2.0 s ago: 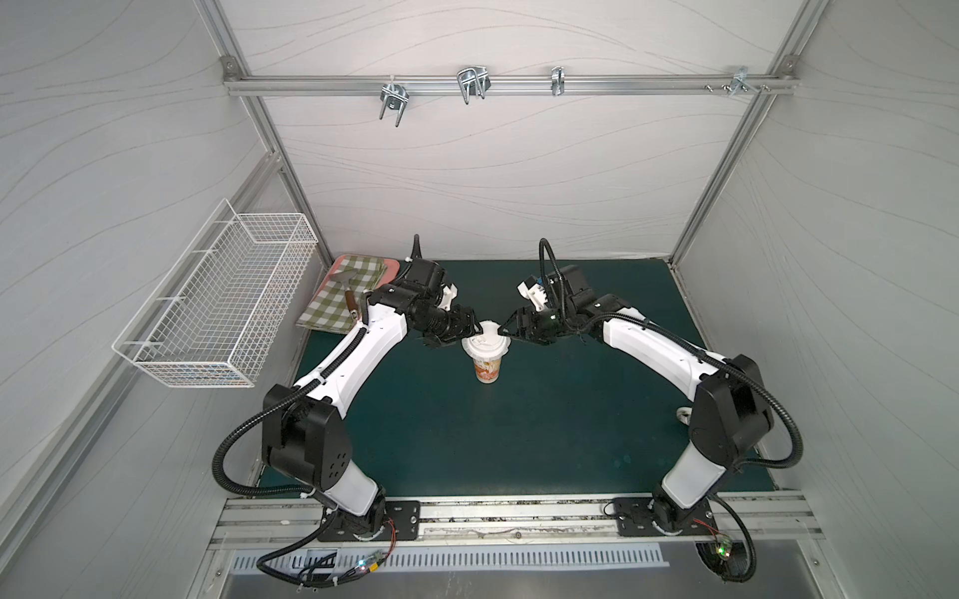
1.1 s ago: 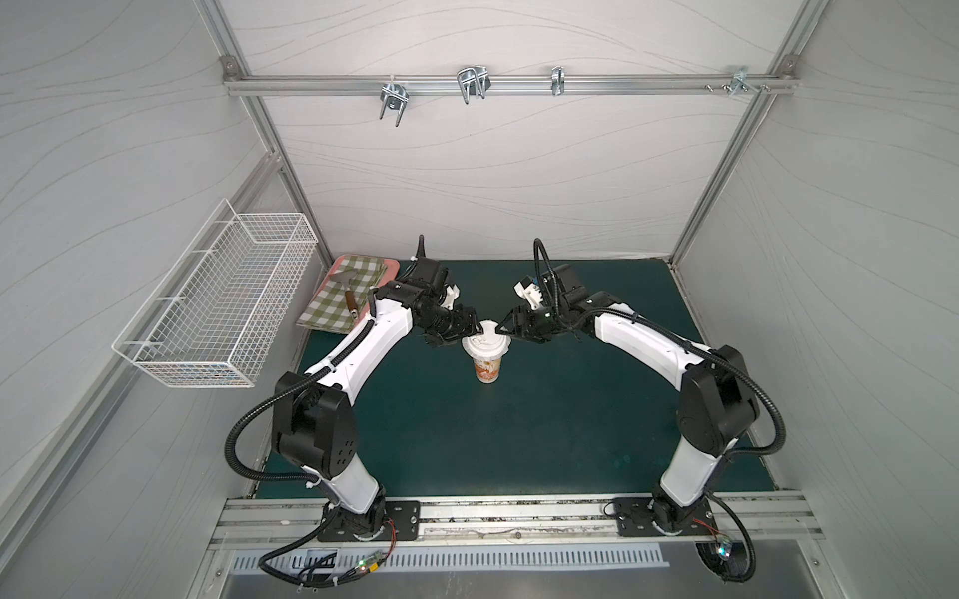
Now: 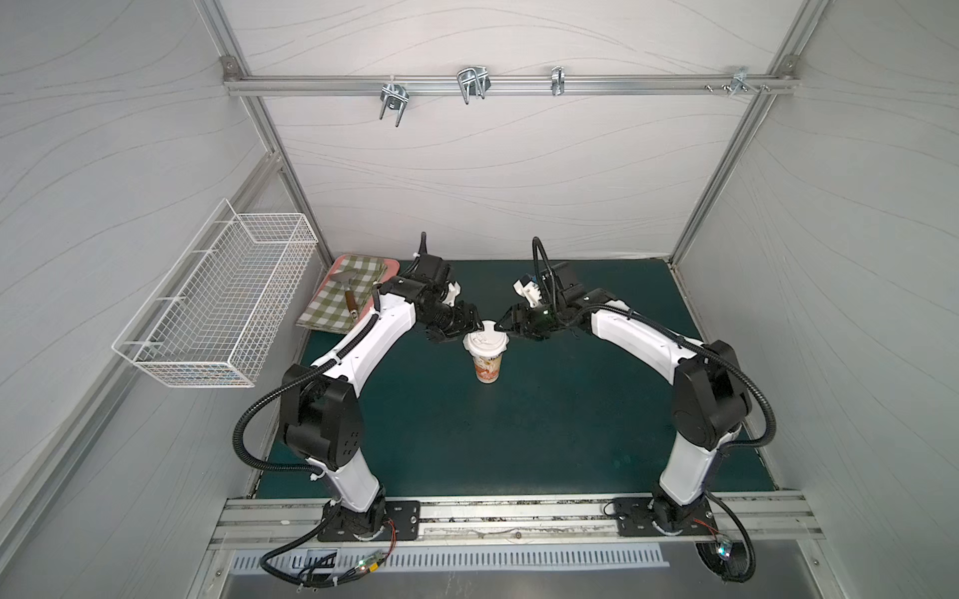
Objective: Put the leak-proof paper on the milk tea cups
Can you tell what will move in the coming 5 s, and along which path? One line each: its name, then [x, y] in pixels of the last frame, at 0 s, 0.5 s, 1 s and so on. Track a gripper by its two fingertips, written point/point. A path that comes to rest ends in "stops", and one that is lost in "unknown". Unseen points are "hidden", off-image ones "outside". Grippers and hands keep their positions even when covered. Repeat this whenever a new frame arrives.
left gripper: [482, 326]/[475, 331] [482, 326]/[475, 331] [484, 326]/[475, 331] [483, 326]/[474, 330] [474, 323]/[465, 328] [474, 331]/[465, 335] [474, 331]/[465, 336] [470, 331]/[462, 336] [458, 325]/[450, 335] [461, 332]/[454, 342] [466, 335]/[459, 343]

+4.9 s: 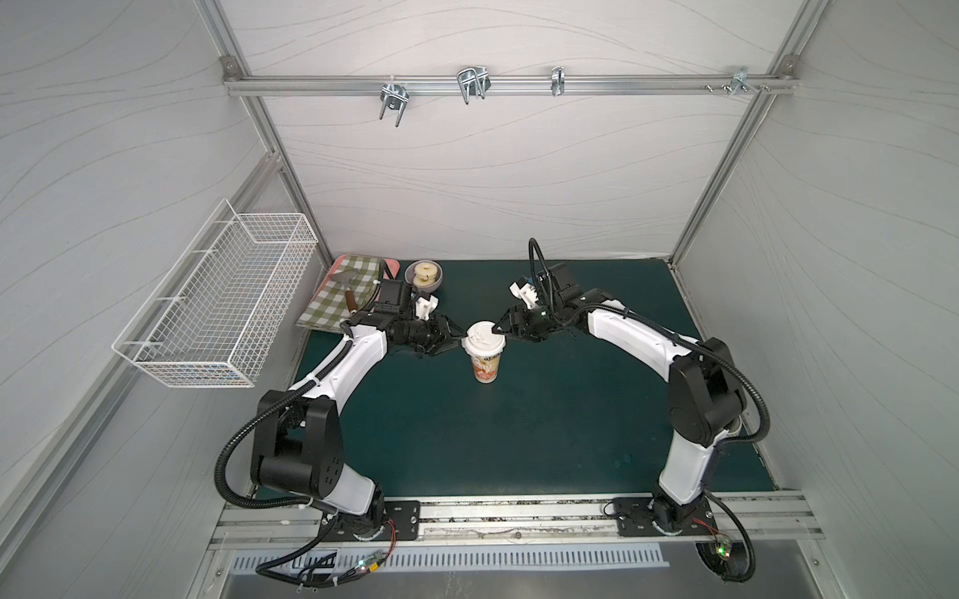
printed milk tea cup: [484, 353] [484, 353] [484, 353] [484, 353] [486, 352] [492, 347] [497, 344] [504, 341] stops
white leak-proof paper: [484, 338] [484, 338] [484, 338] [484, 338] [484, 338] [485, 336] [492, 332] [501, 328] stops
left gripper: [466, 335]/[458, 343] [466, 336]/[460, 343] [466, 337]/[460, 343] [464, 335]/[457, 344] [462, 333]/[452, 344] [462, 325]/[451, 337] [463, 323]/[452, 336] [464, 323]/[453, 337] [466, 323]/[453, 338] [453, 310]/[447, 319] [411, 312]/[404, 316]
right gripper: [493, 329]/[503, 334] [493, 329]/[503, 334] [493, 329]/[503, 334] [493, 329]/[503, 334] [492, 329]/[502, 333] [494, 326]/[505, 330] [501, 323]/[510, 327] [512, 316]/[521, 322] [520, 311]/[530, 320] [544, 297]/[555, 305] [589, 316]/[592, 329]

